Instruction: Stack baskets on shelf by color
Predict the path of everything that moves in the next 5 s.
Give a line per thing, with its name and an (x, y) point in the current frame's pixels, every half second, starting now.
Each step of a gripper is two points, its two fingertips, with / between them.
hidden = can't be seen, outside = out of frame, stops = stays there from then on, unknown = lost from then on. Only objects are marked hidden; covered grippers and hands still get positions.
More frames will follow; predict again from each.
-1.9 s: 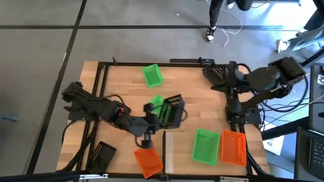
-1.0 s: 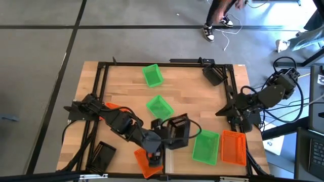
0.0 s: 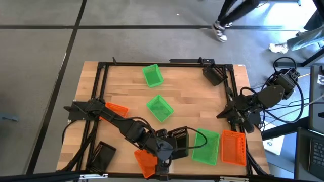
robot's left gripper: (172, 157)/(172, 157) (172, 155)/(172, 158) (172, 154)/(173, 158) (167, 138)/(168, 141) (146, 127)/(148, 130) (135, 130)/(136, 133) (127, 122)/(128, 125) (125, 118)/(127, 119) (125, 116)/(127, 116) (124, 117)/(127, 118) (123, 121)/(125, 122)
robot's right gripper: (217, 118)/(217, 118) (217, 117)/(217, 117) (218, 118)/(218, 118) (220, 115)/(220, 115) (214, 118)/(214, 118) (206, 114)/(206, 114) (204, 110)/(204, 109) stops

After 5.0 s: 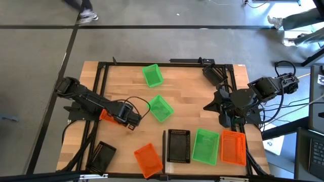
orange plastic basket: (113, 113) (130, 100) (144, 88) (150, 82) (153, 83) (153, 84) (153, 85) (154, 86) (155, 87) stops
robot's left gripper: (123, 121)/(125, 122) (131, 116)/(131, 116) (142, 99)/(142, 99) (143, 91)/(143, 91) (143, 90)/(143, 90) (143, 90)/(143, 90) (144, 90)/(144, 90) (146, 92)/(146, 92) (146, 90)/(145, 91) (146, 100)/(145, 100) (146, 99)/(145, 100)
robot's right gripper: (204, 109)/(204, 109) (202, 104)/(202, 104) (191, 97)/(192, 95) (175, 83)/(178, 79) (168, 81)/(170, 77) (167, 79)/(169, 75) (164, 81)/(166, 77) stops

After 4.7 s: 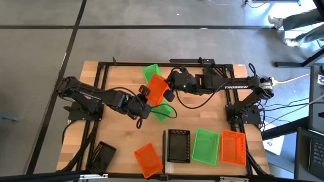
orange plastic basket: (157, 89) (156, 89) (157, 88) (161, 89) (168, 90) (186, 98) (205, 105) (224, 115) (239, 136) (236, 141) (234, 142)
robot's left gripper: (145, 101)/(145, 102) (146, 98)/(146, 99) (149, 97)/(147, 99) (152, 96)/(150, 99) (151, 93)/(151, 96) stops
robot's right gripper: (165, 79)/(165, 79) (165, 78)/(165, 78) (165, 78)/(166, 78) (170, 77)/(170, 77) (175, 80)/(175, 80) (188, 85)/(188, 85) (214, 85)/(214, 85) (228, 105)/(228, 105) (239, 123)/(239, 123) (237, 128)/(237, 128) (237, 129)/(237, 128)

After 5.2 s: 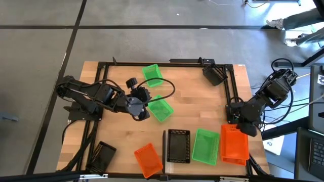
orange plastic basket: (234, 142) (236, 144) (233, 148) (232, 148) (232, 148) (232, 148) (230, 145) (229, 142) stops
orange plastic basket: (233, 148) (233, 148) (233, 148) (232, 148) (232, 148) (232, 148) (229, 145) (229, 143) stops
robot's right gripper: (237, 129)/(237, 128) (238, 130)/(238, 130) (237, 134)/(237, 132) (238, 133)/(238, 131) (235, 136)/(234, 134) (233, 137)/(232, 134) (232, 137)/(231, 135) (230, 131)/(230, 128) (230, 127)/(229, 124) stops

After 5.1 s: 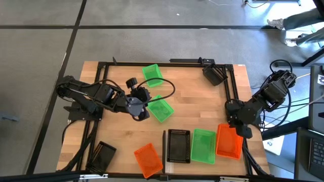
robot's left gripper: (151, 93)/(152, 97) (151, 93)/(152, 97) (151, 93)/(152, 97) (151, 93)/(152, 97) (145, 100)/(146, 103) (144, 103)/(144, 107) (147, 109)/(146, 111) (152, 108)/(150, 110) (152, 108)/(150, 110) (154, 107)/(152, 109) (154, 109)/(152, 112)
robot's right gripper: (230, 127)/(229, 125) (228, 127)/(228, 125) (228, 126)/(228, 126) (228, 126)/(228, 126) (221, 111)/(221, 111) (220, 112)/(220, 112) (215, 102)/(215, 102) stops

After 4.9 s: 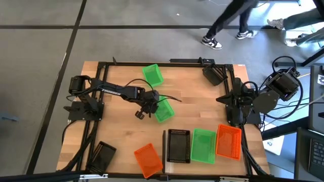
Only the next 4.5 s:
green plastic basket: (162, 109) (161, 107) (164, 93) (166, 86) (168, 80) (169, 77) (170, 77) (172, 78) (173, 78) (176, 80)
robot's left gripper: (154, 108)/(152, 110) (152, 109)/(152, 110) (153, 96)/(153, 96) (159, 77)/(159, 77) (160, 76)/(160, 76) (161, 77)/(161, 77) (162, 79)/(162, 79) (166, 79)/(165, 80) (168, 81)/(167, 83) (169, 86)/(168, 88)
robot's right gripper: (216, 100)/(216, 100) (216, 100)/(216, 100) (217, 100)/(217, 100) (214, 95)/(214, 95) (198, 88)/(201, 83) (183, 82)/(186, 77) (181, 76)/(184, 72) (181, 75)/(182, 74) (182, 76)/(182, 76) (185, 74)/(185, 74)

